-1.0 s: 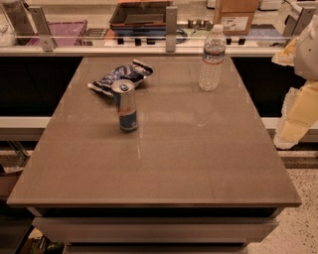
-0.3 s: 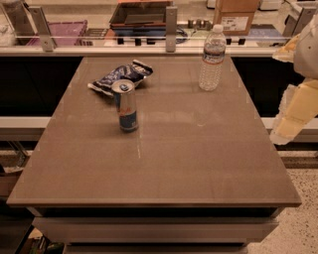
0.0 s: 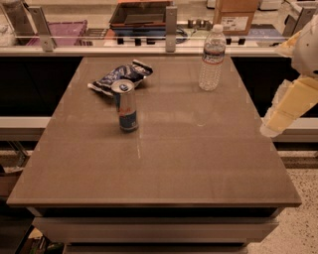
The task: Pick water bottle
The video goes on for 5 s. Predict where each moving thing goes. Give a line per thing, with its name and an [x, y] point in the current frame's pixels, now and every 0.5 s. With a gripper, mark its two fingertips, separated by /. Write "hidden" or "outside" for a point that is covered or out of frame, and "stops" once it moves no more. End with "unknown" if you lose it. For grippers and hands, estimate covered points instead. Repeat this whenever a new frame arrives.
robot gripper: [267, 132]/[277, 50] [252, 115]/[286, 44] [249, 97]/[300, 37] [243, 82]/[297, 29] [231, 76]/[281, 32] [221, 75]/[264, 35] [218, 71]/[258, 33] [218, 67]/[256, 31] [217, 66]/[252, 31] [211, 65]/[244, 35] [203, 64]/[232, 40]

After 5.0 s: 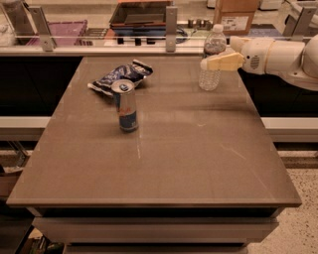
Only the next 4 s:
clear plastic water bottle: [212, 59] [210, 59] [203, 59] [202, 59] [201, 58] [201, 55] [205, 47] [208, 38] [212, 29]
robot gripper: [203, 64]/[232, 40] [197, 64]/[216, 45] [197, 60]/[204, 49] [196, 59]/[203, 49] [196, 58]/[203, 48] [197, 55]/[204, 45] [201, 47]/[208, 37] [205, 38]/[212, 28] [207, 29]/[215, 19]

